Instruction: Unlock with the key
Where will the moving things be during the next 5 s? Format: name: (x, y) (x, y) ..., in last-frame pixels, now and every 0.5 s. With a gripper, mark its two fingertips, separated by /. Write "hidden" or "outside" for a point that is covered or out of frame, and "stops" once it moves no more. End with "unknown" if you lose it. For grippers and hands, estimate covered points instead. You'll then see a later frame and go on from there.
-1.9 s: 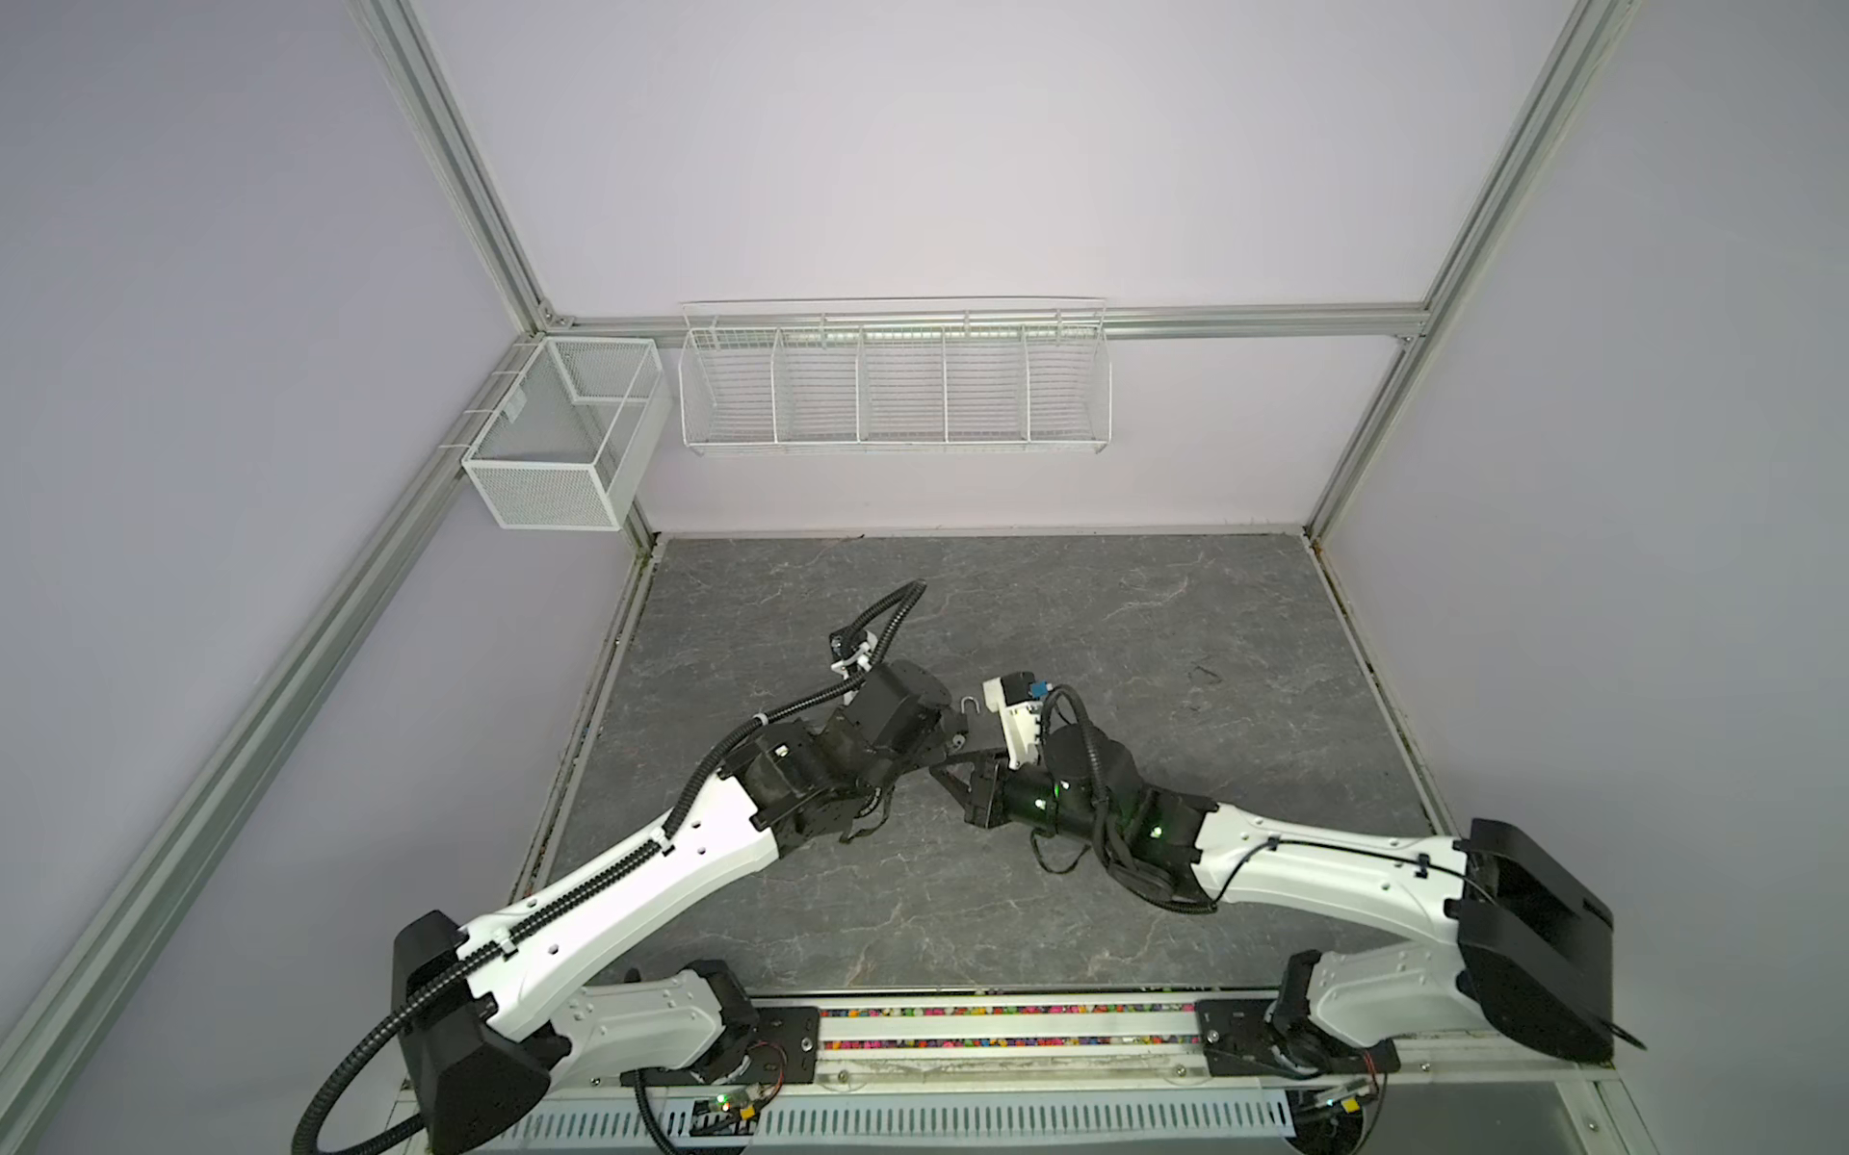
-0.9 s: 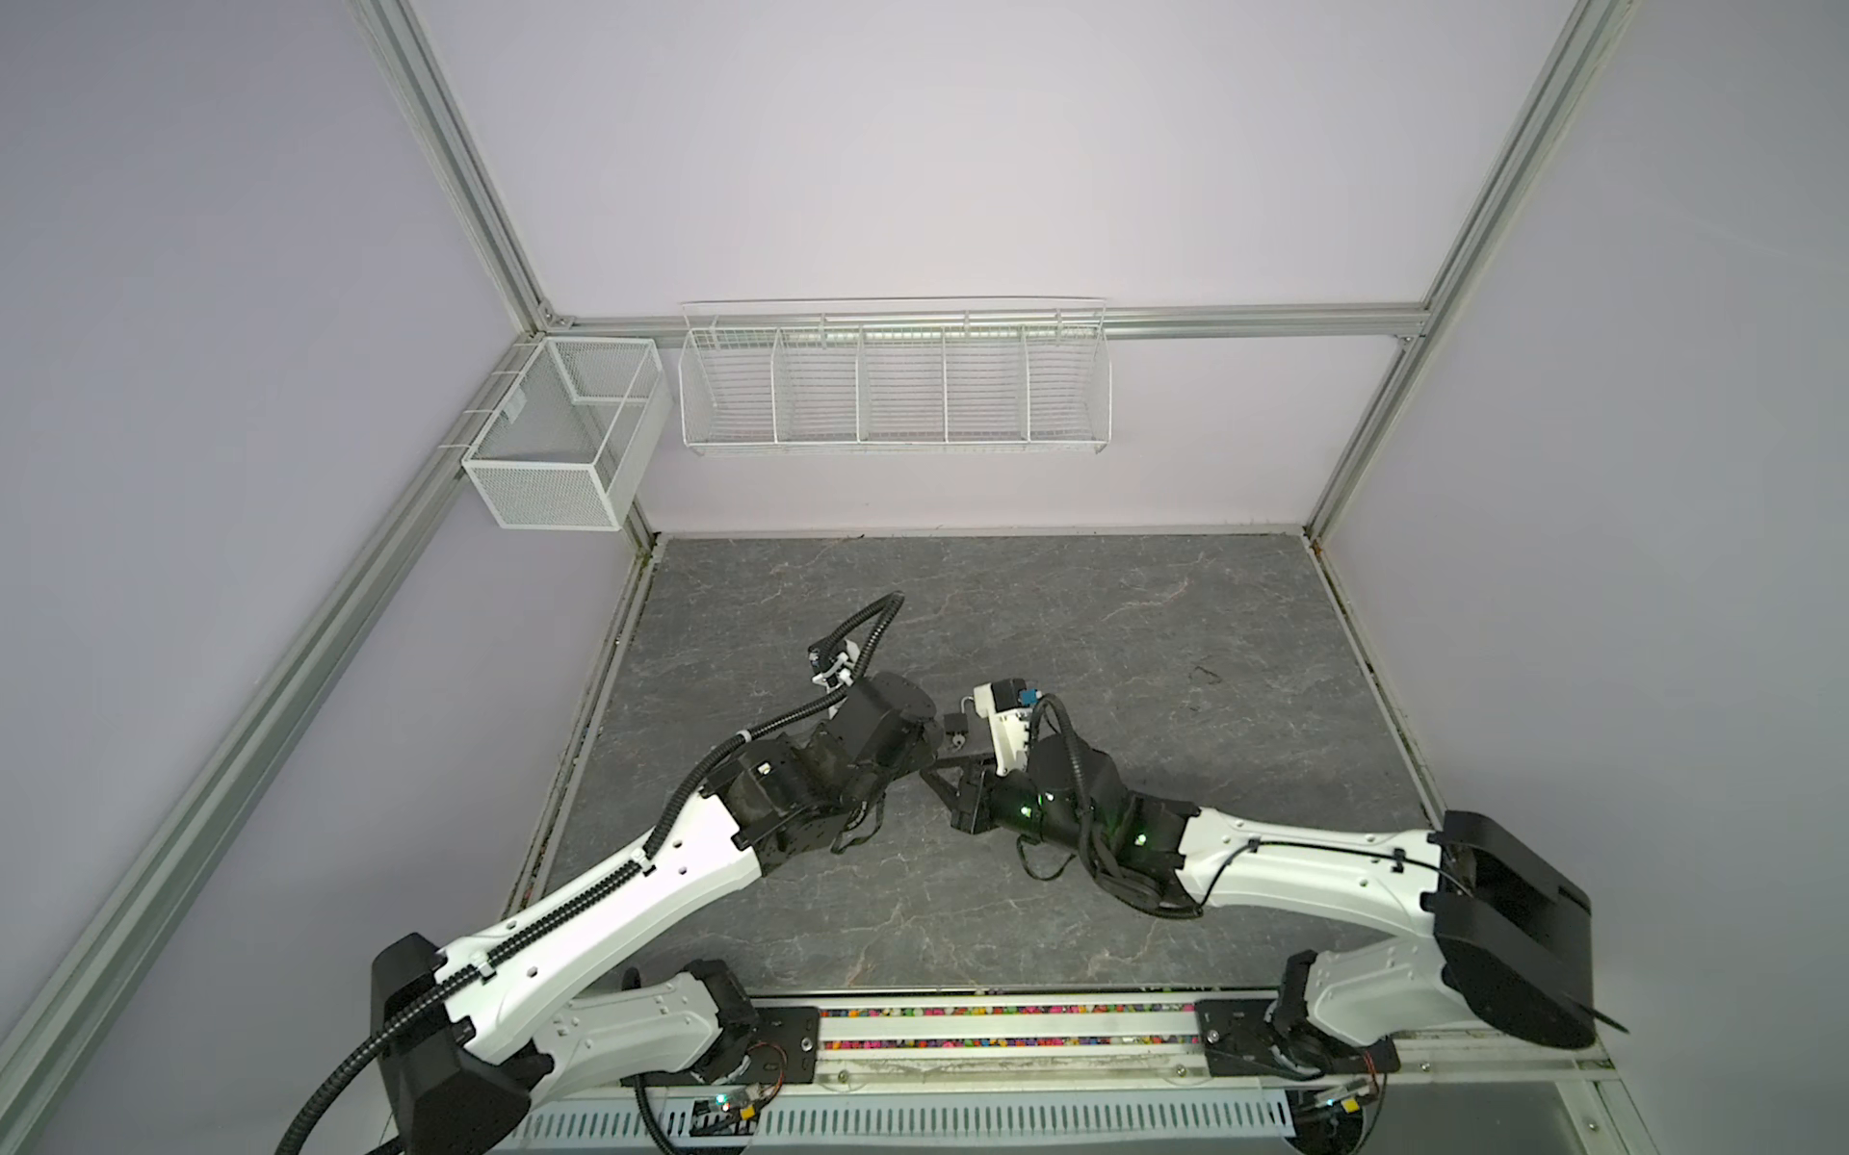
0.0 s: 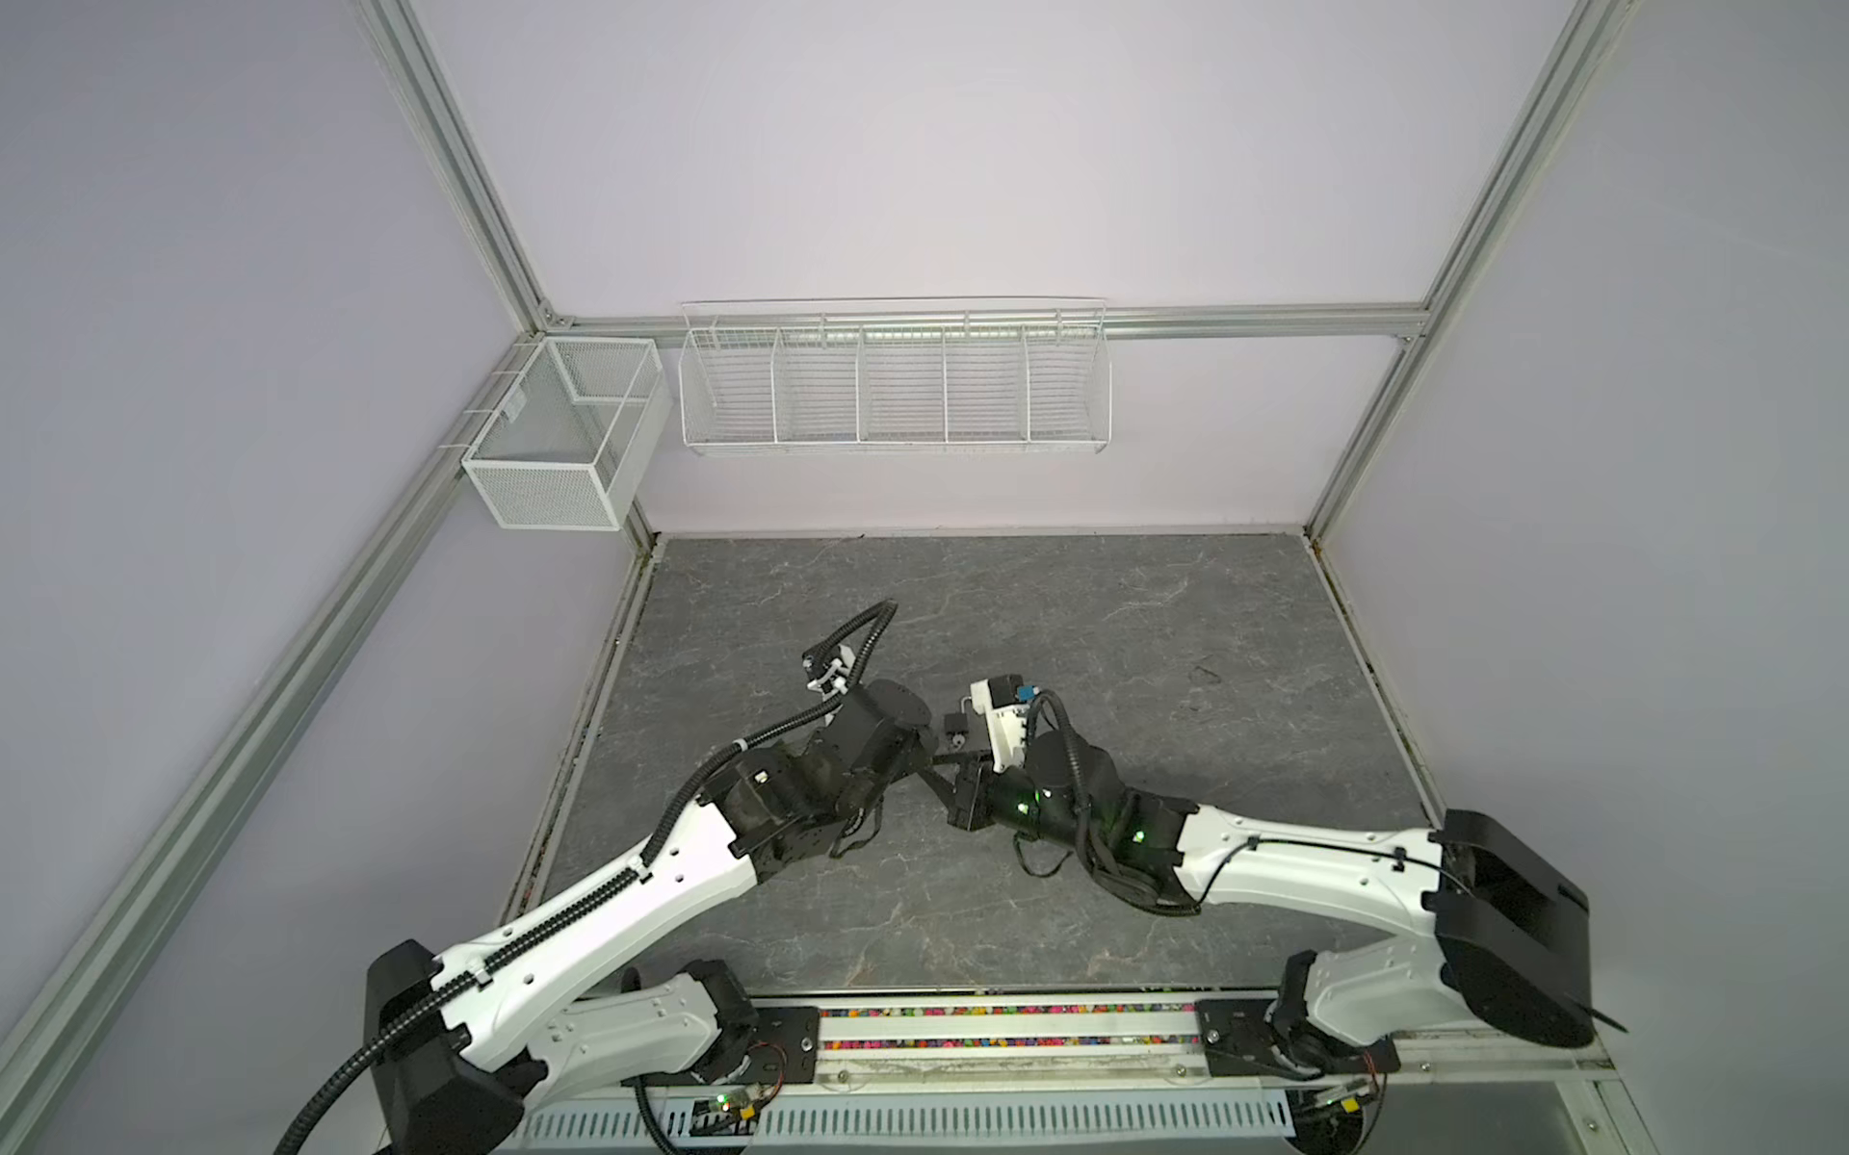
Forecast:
robot's right gripper: (917, 764)/(919, 764) (914, 759)/(916, 759) (916, 758)/(918, 757) (918, 752)/(921, 751) (910, 746)/(919, 744) (909, 749)/(913, 747) (907, 748)/(910, 747) (908, 749)/(911, 748) (908, 743)/(916, 741) (914, 737)/(917, 737) (926, 725)/(928, 724)

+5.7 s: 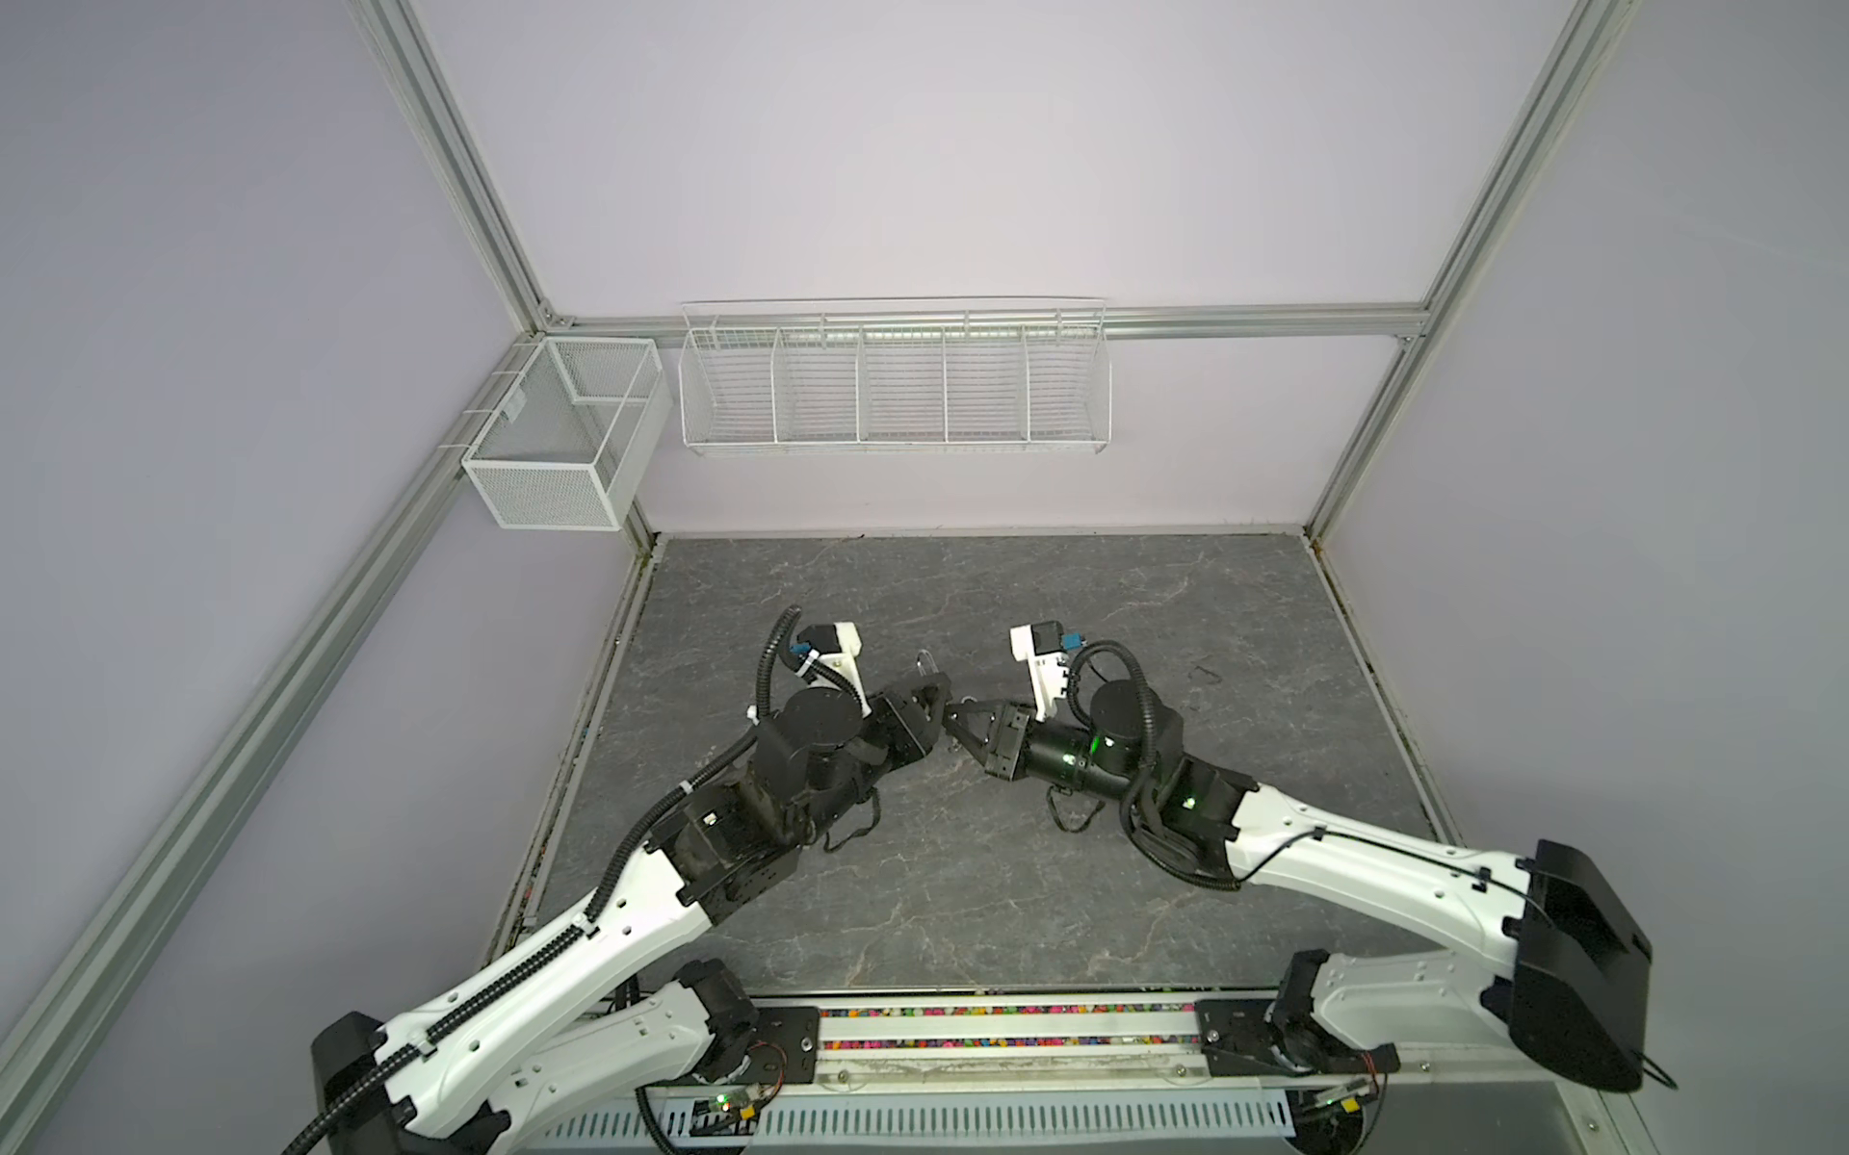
small black padlock with key: (933, 687) (907, 679) (946, 758) (976, 776) (984, 772) (983, 773) (982, 774) (982, 774) (982, 774) (982, 771) hidden
robot's left gripper: (925, 689)/(942, 680) (897, 681)/(919, 676) (931, 754)/(953, 760) (972, 779)/(991, 791) (982, 772)/(1002, 785) (974, 772)/(994, 785) (975, 771)/(994, 783) (975, 770)/(994, 783) (976, 770)/(995, 783) (968, 771)/(988, 782) (1002, 806)/(1024, 807)
robot's right gripper: (937, 714)/(939, 714) (958, 721)/(987, 711) (1011, 751)/(1068, 727) (1014, 755)/(1078, 722) (984, 738)/(1051, 706) (990, 739)/(1056, 707) (994, 735)/(1061, 701) (997, 739)/(1060, 704) (1012, 749)/(1075, 717) (1041, 763)/(1104, 733) (1113, 760)/(1181, 755)

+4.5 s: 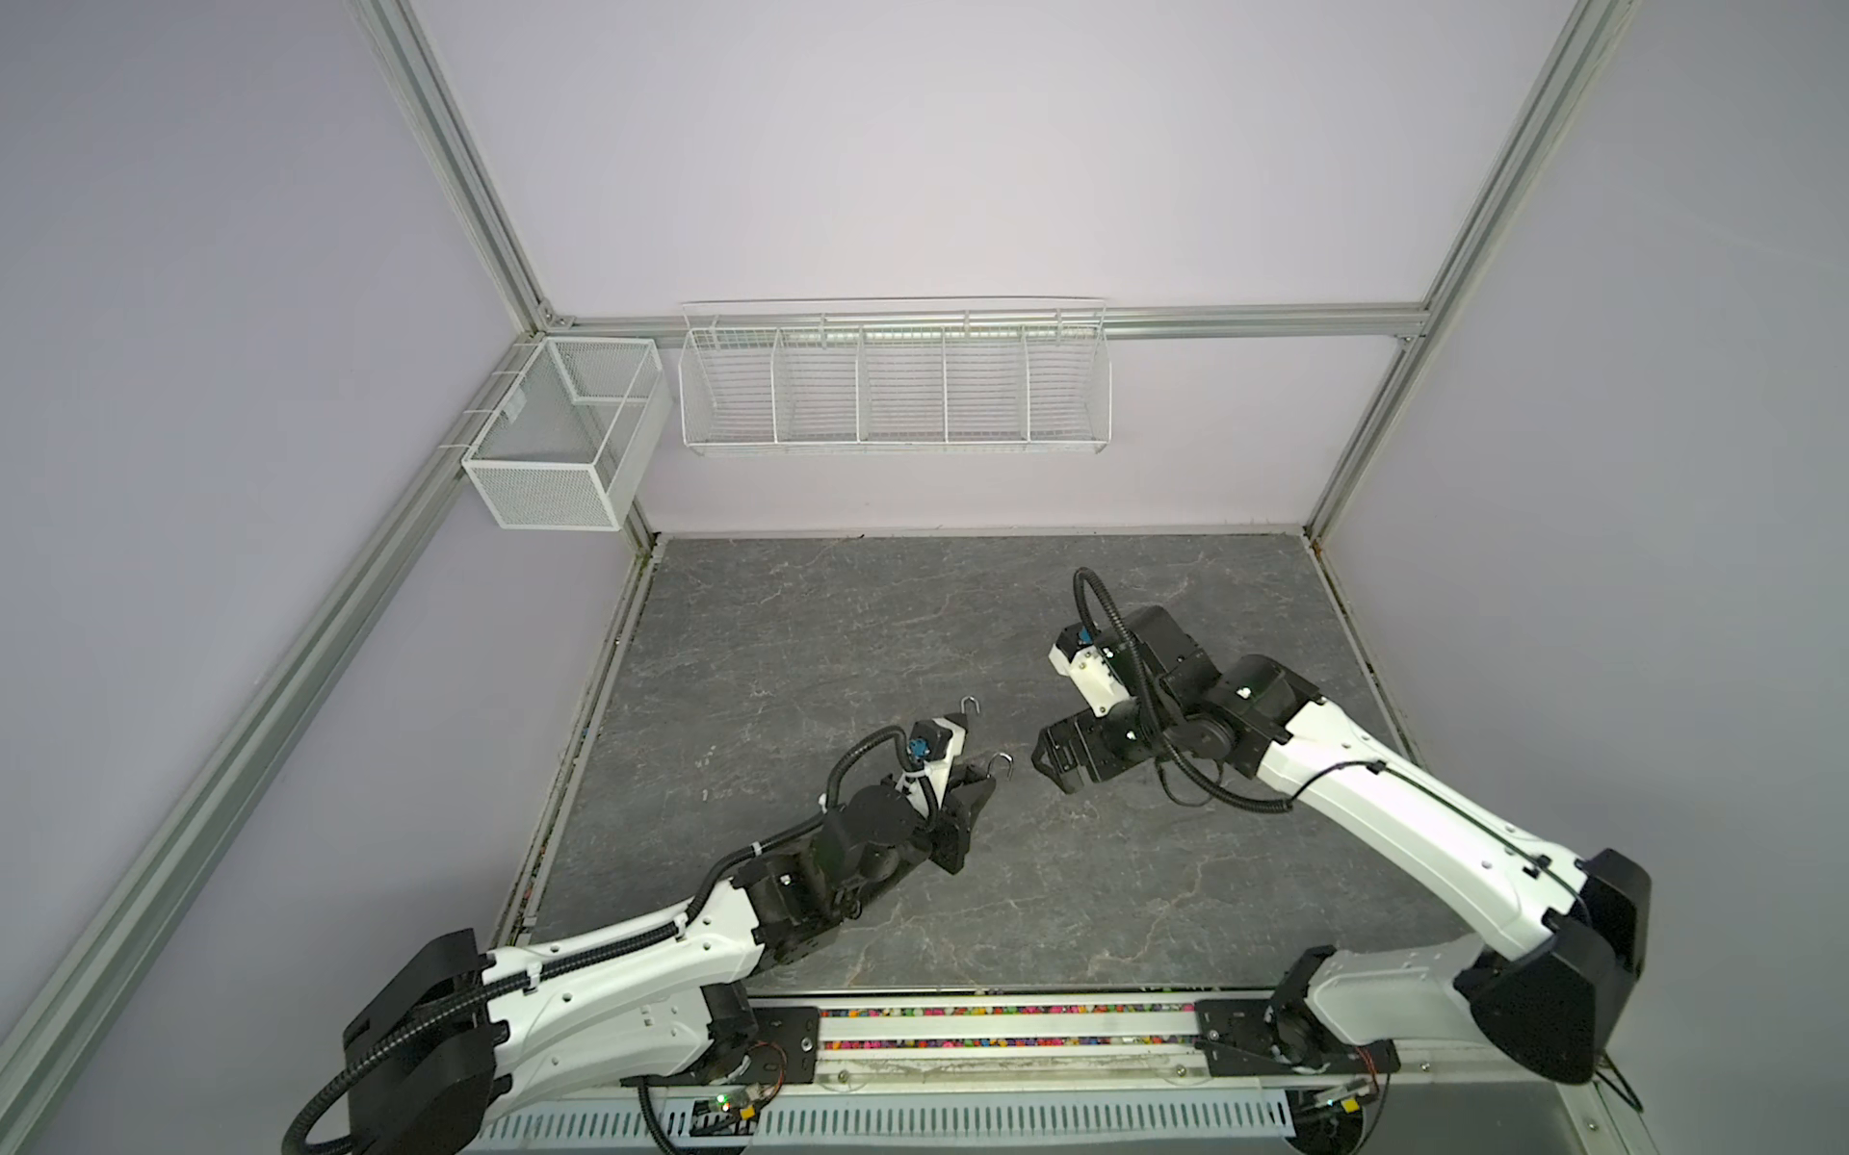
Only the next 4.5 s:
small black padlock with key: (982, 771) hidden hidden (1060, 834) stops
robot's left gripper: (969, 771)/(989, 782) (997, 803)/(1019, 805) (1031, 841)/(1053, 840) (1040, 838)/(1062, 837) (1046, 834)/(1073, 831) (986, 744)/(1063, 728) (624, 734)/(697, 685) (682, 702)/(757, 682) stops
robot's right gripper: (1036, 762)/(1100, 731) (1109, 761)/(1177, 755) (1138, 760)/(1204, 766) (1144, 757)/(1209, 766) (1142, 756)/(1206, 766) (1173, 724)/(1235, 740) (1277, 706)/(1341, 737) (1216, 690)/(1278, 697) (1200, 690)/(1261, 690) (1200, 690)/(1261, 690)

